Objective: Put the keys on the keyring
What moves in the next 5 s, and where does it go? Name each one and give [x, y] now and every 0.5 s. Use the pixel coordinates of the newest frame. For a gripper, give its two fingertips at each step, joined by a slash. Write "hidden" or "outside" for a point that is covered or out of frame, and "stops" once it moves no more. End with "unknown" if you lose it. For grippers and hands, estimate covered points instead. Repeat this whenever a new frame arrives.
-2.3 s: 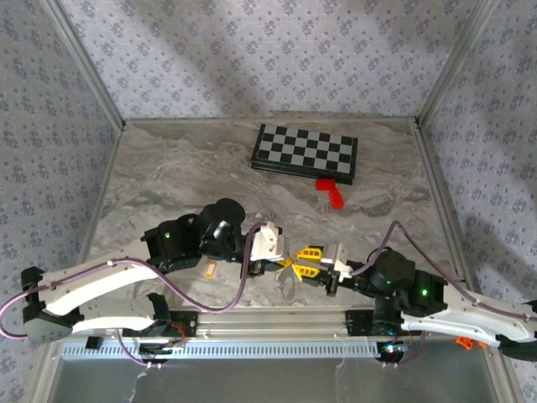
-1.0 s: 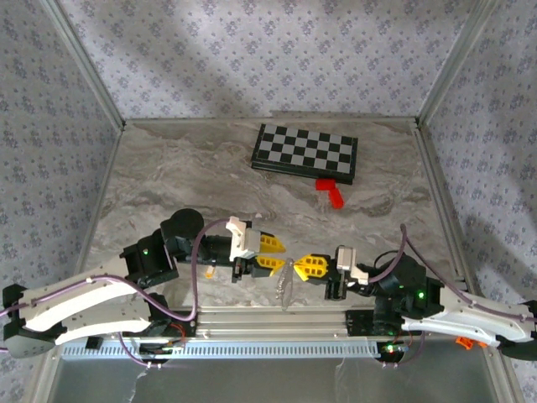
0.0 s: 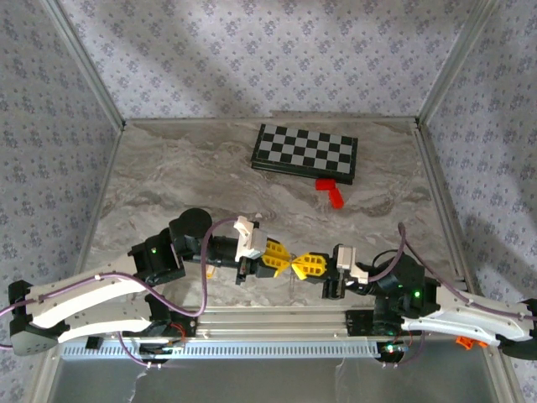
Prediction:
large metal keyring: [292, 279] [286, 269] [280, 259] [274, 249] [248, 234] [222, 219] [212, 212] [205, 213] [199, 213] stops
robot's left gripper: [290, 257]/[290, 262] [290, 260]/[290, 260] [288, 256]/[288, 256] [270, 230]/[270, 230] [231, 205]/[232, 205] [213, 199]/[213, 199] [205, 198]/[205, 198] [192, 198]/[192, 198] [182, 195]/[182, 195] stops
robot's right gripper: [292, 264]/[292, 264] [291, 264]/[291, 263] [289, 272]/[294, 249] [298, 253]/[310, 230] [287, 239]/[302, 226] [259, 249]/[270, 240] [231, 250]/[239, 243] [220, 253]/[226, 246] [212, 258]/[218, 252] [211, 263]/[216, 257] [211, 263]/[215, 258]

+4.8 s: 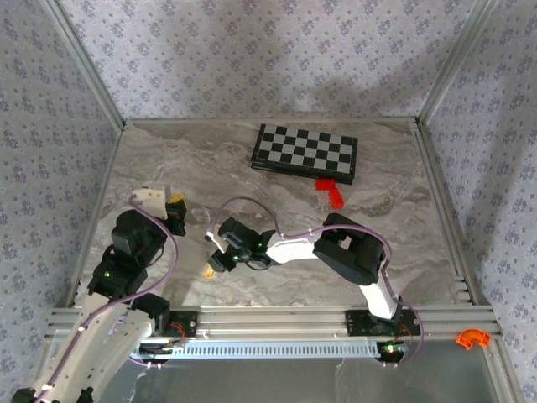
large metal keyring: [197, 214] [196, 214] [196, 214] [196, 214] [204, 216] [232, 233] [255, 261] [269, 269] [273, 269] [272, 269] [268, 272]
key with yellow tag: [210, 266] [209, 266] [208, 266] [212, 266] [240, 263] [278, 254] [292, 256] [285, 259] [281, 258] stops
robot's left gripper: [181, 197]/[181, 197] [180, 197]/[180, 197] [183, 198]/[184, 198] [186, 198]/[186, 198] [192, 198]/[192, 198] [228, 212]/[228, 212] [256, 242]/[256, 242] [265, 250]/[265, 250] stops
robot's right gripper: [211, 262]/[216, 257] [212, 262]/[214, 259] [212, 262]/[212, 261] [214, 264]/[215, 264] [235, 260]/[235, 260] [277, 245]/[277, 245] [289, 251]/[289, 251] [282, 254]/[282, 254] stops

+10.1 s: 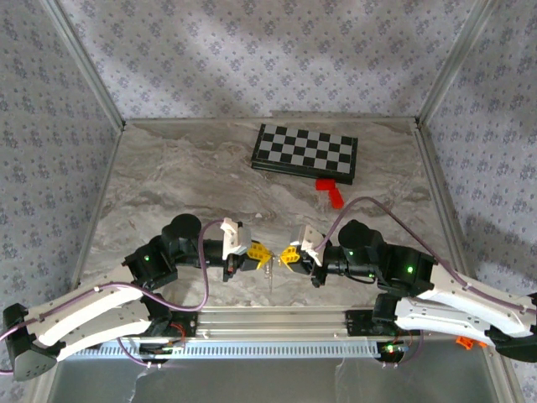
large metal keyring: [270, 273] [269, 273] [272, 273] [271, 274] [271, 275] [270, 275] [271, 270] [271, 266] [272, 263] [274, 262] [274, 268]
robot's left gripper: [269, 255]/[269, 255] [269, 255]/[269, 255] [269, 255]/[269, 255] [269, 255]/[269, 255] [270, 255]/[270, 255] [270, 255]/[270, 255] [270, 253]/[270, 253] [270, 248]/[270, 248] [269, 245]/[269, 245] [271, 242]/[271, 242] [271, 249]/[271, 249]
robot's right gripper: [282, 257]/[282, 257] [281, 258]/[281, 258] [279, 259]/[279, 258] [278, 259]/[279, 259] [278, 262]/[278, 262] [278, 263]/[278, 263] [280, 262]/[281, 262] [279, 270]/[281, 259] [295, 254]/[299, 243] [284, 254]/[290, 239] [288, 253]/[293, 240]

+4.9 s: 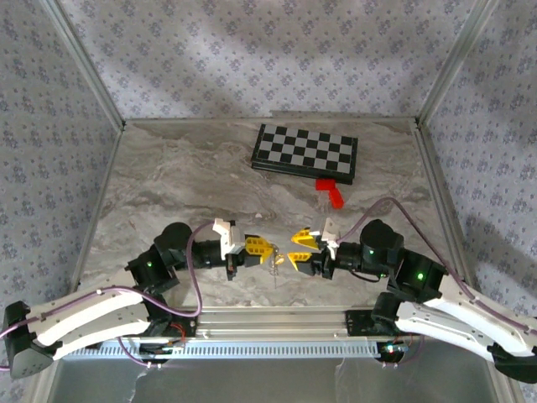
large metal keyring: [274, 266] [274, 275] [276, 275] [276, 277] [277, 278] [282, 281] [282, 280] [280, 277] stops
key with yellow tag: [279, 259] [279, 269] [280, 269] [281, 271] [282, 273] [285, 275] [284, 273] [283, 270] [283, 267] [283, 265] [283, 263]
robot's left gripper: [272, 247]/[272, 247] [273, 255]/[273, 256] [276, 257]/[276, 258] [278, 260]/[278, 260] [278, 260]/[278, 260] [279, 252]/[280, 256] [277, 250]/[278, 262] [279, 254]/[280, 263] [279, 259]/[279, 259] stops
robot's right gripper: [288, 254]/[292, 240] [287, 253]/[290, 243] [283, 262]/[285, 251] [281, 264]/[282, 255] [281, 262]/[281, 262] [285, 262]/[285, 262] [284, 261]/[284, 261] [281, 259]/[281, 258] [281, 260]/[281, 260] [285, 264]/[288, 251] [285, 267]/[288, 253]

